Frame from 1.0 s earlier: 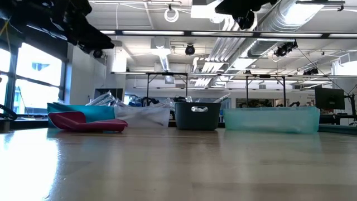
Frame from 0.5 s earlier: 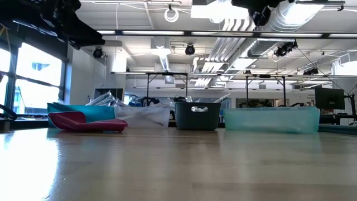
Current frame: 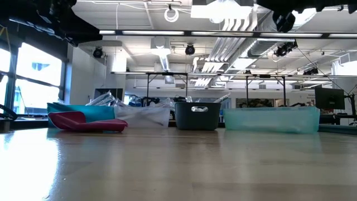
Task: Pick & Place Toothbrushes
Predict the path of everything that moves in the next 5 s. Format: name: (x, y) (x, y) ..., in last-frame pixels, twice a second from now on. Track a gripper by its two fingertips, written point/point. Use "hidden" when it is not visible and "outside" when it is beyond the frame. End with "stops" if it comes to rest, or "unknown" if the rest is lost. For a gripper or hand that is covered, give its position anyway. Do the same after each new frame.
robot's left gripper: (103, 38)/(100, 33) (103, 39)/(100, 33) (102, 40)/(99, 35) (102, 40)/(99, 35) (102, 42)/(98, 37) (101, 42)/(98, 37) (90, 34)/(87, 28) (87, 45)/(84, 40) (96, 67)/(94, 63) stops
robot's right gripper: (255, 1)/(255, 1) outside (288, 2)/(288, 3) (281, 26)/(281, 26) (282, 47)/(282, 47) (282, 54)/(282, 54) (282, 54)/(282, 54) (282, 55)/(282, 55) (281, 55)/(281, 55) (281, 54)/(281, 54) (281, 51)/(281, 51)

